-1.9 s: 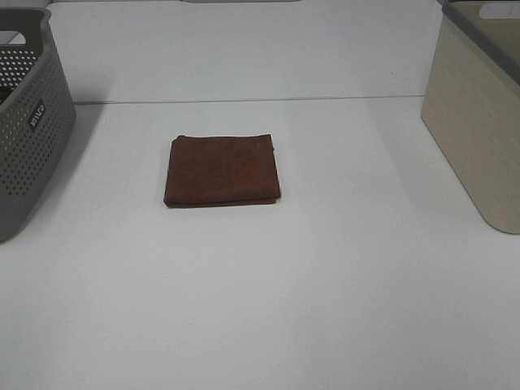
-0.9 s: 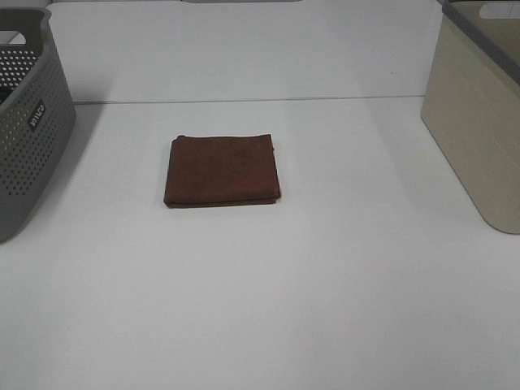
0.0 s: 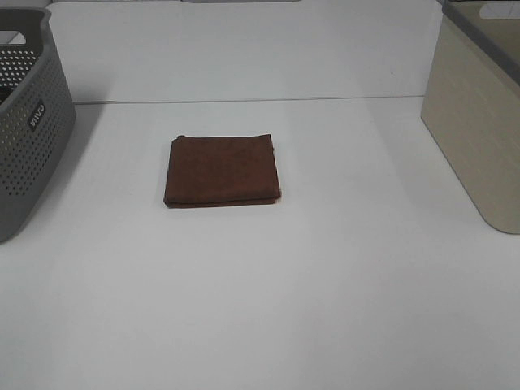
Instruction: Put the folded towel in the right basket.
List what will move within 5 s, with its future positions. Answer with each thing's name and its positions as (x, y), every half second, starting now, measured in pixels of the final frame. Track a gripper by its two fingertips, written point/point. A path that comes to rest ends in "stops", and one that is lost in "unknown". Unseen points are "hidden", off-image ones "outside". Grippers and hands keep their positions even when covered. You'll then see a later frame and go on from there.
black robot gripper: outside outside outside outside outside outside outside outside outside (334, 58)/(375, 63) (310, 89)/(347, 100)

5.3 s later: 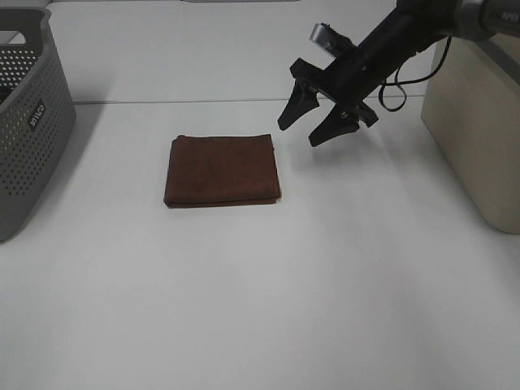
brown folded towel: (222, 171) (220, 171) (218, 171) (254, 115) (323, 35) (450, 17) hidden hidden hidden hidden hidden
black robot gripper: (281, 128)/(313, 145) (268, 146)/(288, 156) (255, 164)/(263, 168) (263, 104)/(265, 106) outside outside outside outside outside outside outside

